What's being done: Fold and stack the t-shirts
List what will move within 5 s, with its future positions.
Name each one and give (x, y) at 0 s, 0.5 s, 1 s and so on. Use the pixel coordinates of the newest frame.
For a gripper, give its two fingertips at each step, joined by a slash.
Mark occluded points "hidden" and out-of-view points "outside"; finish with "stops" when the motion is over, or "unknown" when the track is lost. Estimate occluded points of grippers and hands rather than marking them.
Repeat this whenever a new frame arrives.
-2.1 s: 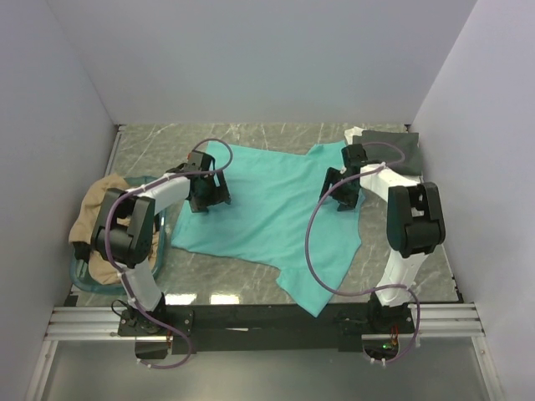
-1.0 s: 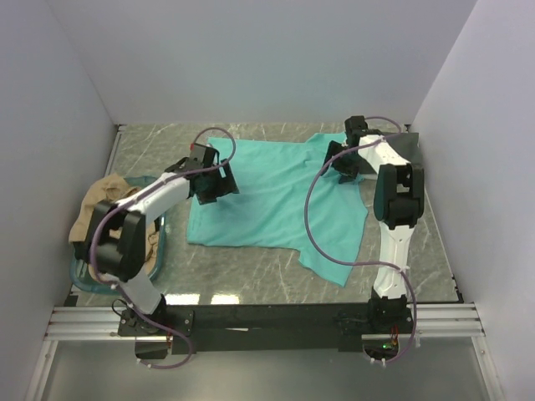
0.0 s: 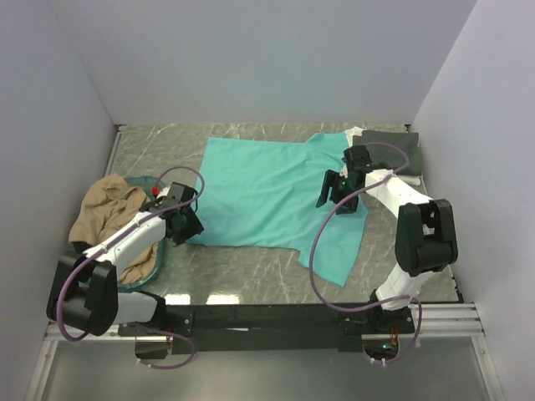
robot's left gripper: (185, 241)/(198, 233) (185, 246)/(195, 239) (192, 240)/(192, 240) (193, 240)/(193, 240) (194, 242)/(194, 242) (194, 243)/(194, 243) (194, 244)/(194, 244) (193, 243)/(193, 243) (190, 247)/(190, 247) (191, 243)/(191, 243) (195, 221)/(195, 221)
robot's right gripper: (318, 206)/(336, 212) (316, 205)/(334, 212) (322, 225)/(340, 232) (326, 264)/(344, 271) (334, 284)/(346, 290) (335, 280)/(346, 286) (339, 284)/(344, 286) (342, 287)/(342, 287) (343, 286)/(343, 286) (340, 271)/(340, 271) (342, 217)/(342, 217)

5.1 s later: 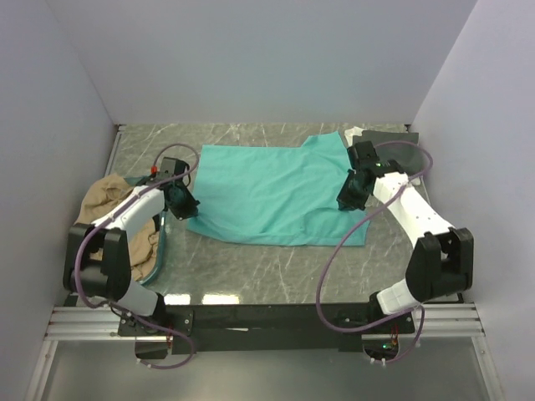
teal t-shirt: (278, 193) (277, 186) (277, 182) (277, 182) (277, 182) (277, 182) (276, 183) (275, 194) (277, 212) stops
robot's left gripper: (196, 214)/(196, 214) (192, 194)/(192, 194) (192, 187)/(192, 187) (183, 187)/(201, 176) (196, 180)/(218, 169) (211, 191)/(232, 181) (207, 202)/(229, 193) (204, 220)/(226, 209) (202, 244)/(226, 232) (209, 224)/(233, 213) (210, 229)/(233, 219)
robot's right gripper: (341, 208)/(341, 208) (341, 185)/(341, 185) (341, 171)/(341, 171) (328, 159)/(346, 166) (324, 162)/(345, 170) (312, 184)/(331, 193) (314, 204)/(333, 213) (314, 215)/(333, 224) (321, 231)/(342, 241) (303, 203)/(323, 210) (301, 222)/(321, 228)

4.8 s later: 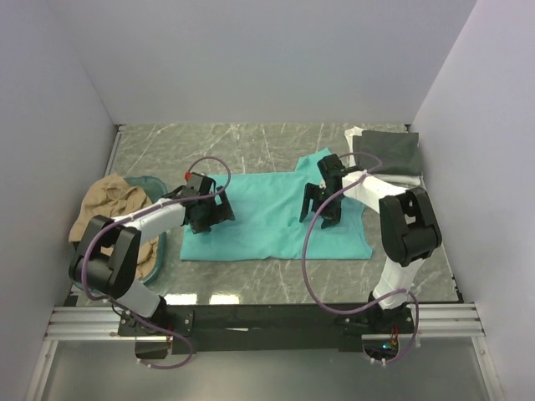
teal t-shirt: (277, 212) (277, 217) (278, 235) (279, 243) stops
robot's left gripper: (210, 229)/(234, 219) (209, 234)/(232, 223) (209, 255)/(233, 244) (198, 260)/(224, 249) (194, 218)/(218, 205) (189, 209)/(211, 196) (185, 215)/(207, 200) (186, 219)/(208, 204) (186, 223)/(208, 208) (186, 221)/(209, 207) (190, 192)/(212, 181)
robot's right gripper: (301, 220)/(321, 226) (302, 227)/(321, 233) (300, 243)/(320, 250) (308, 252)/(330, 258) (315, 182)/(336, 189) (321, 158)/(338, 164) (319, 159)/(336, 164) (321, 160)/(337, 164) (323, 168)/(334, 171) (327, 175)/(327, 175) (330, 177)/(330, 177)

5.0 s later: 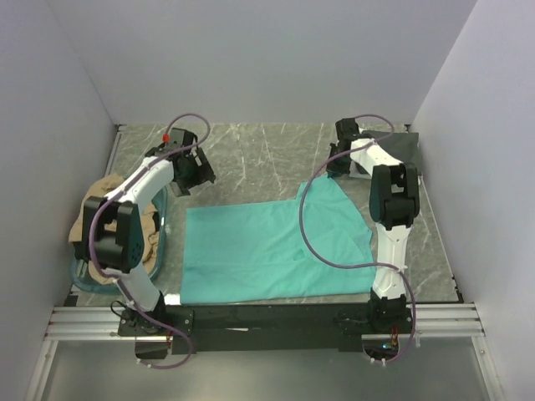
teal t-shirt: (280, 246) (281, 246) (282, 246) (282, 245) (286, 242) (286, 242) (286, 241) (289, 217) (290, 209) (286, 215) (286, 223)
robot's left gripper: (190, 193)/(212, 182) (188, 193)/(209, 183) (188, 194)/(207, 185) (186, 204)/(204, 195) (191, 202)/(207, 195) (199, 200)/(205, 197) (204, 196)/(204, 196) (213, 172)/(213, 172) (209, 166)/(209, 166) (204, 171)/(204, 171) (203, 188)/(203, 188)
robot's right gripper: (330, 177)/(330, 177) (335, 178)/(335, 178) (336, 179)/(336, 179) (339, 180)/(339, 180) (348, 180)/(348, 180) (347, 180)/(347, 180) (347, 179)/(347, 179) (353, 146)/(353, 146) (352, 152)/(352, 152) (358, 172)/(358, 172) (360, 204)/(360, 204)

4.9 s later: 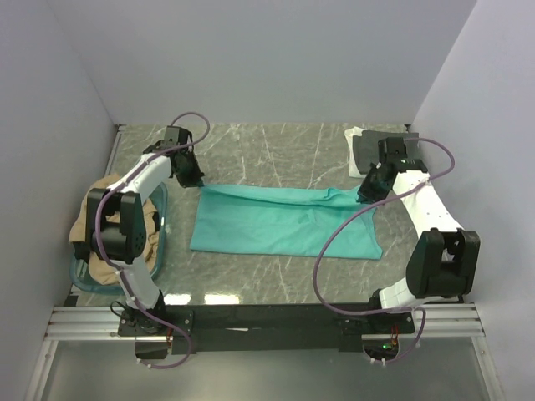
teal t-shirt: (286, 222) (286, 224) (286, 224) (286, 224) (284, 226) (278, 232) (272, 234) stops
robot's left gripper: (203, 185)/(203, 185) (203, 200)/(203, 200) (193, 209)/(209, 201) (230, 194)/(247, 187) (224, 215)/(240, 208) (213, 228)/(229, 219) (208, 236)/(224, 227) (201, 245)/(219, 235) (212, 225)/(230, 217) (215, 234)/(233, 226) (214, 241)/(232, 233)
robot's right gripper: (360, 201)/(360, 201) (362, 216)/(362, 216) (344, 215)/(360, 222) (328, 173)/(343, 179) (320, 189)/(334, 196) (318, 200)/(332, 206) (312, 194)/(325, 200) (313, 191)/(326, 196) (314, 183)/(328, 188) (305, 209)/(320, 213) (303, 216)/(318, 220)

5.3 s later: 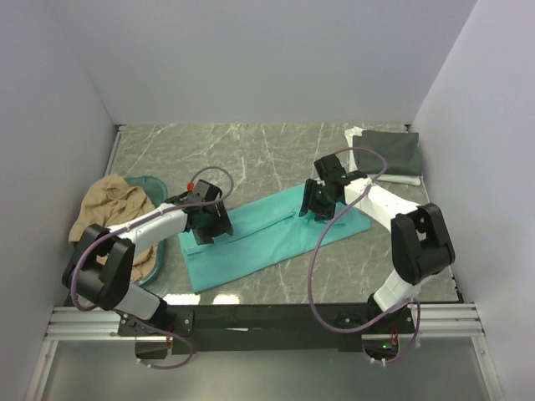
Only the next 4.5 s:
robot's left gripper: (214, 241)/(232, 233) (212, 243)/(230, 235) (212, 243)/(230, 235) (213, 242)/(231, 234) (219, 229)/(237, 222) (217, 234)/(235, 227) (220, 242)/(238, 235) (222, 253)/(241, 247) (228, 239)/(247, 234) (234, 244)/(253, 241)
robot's right gripper: (300, 215)/(315, 219) (296, 211)/(310, 214) (287, 218)/(300, 221) (295, 224)/(309, 226) (304, 192)/(318, 196) (315, 190)/(328, 194) (310, 173)/(323, 177) (304, 160)/(317, 164) (307, 144)/(321, 148) (311, 186)/(325, 190)

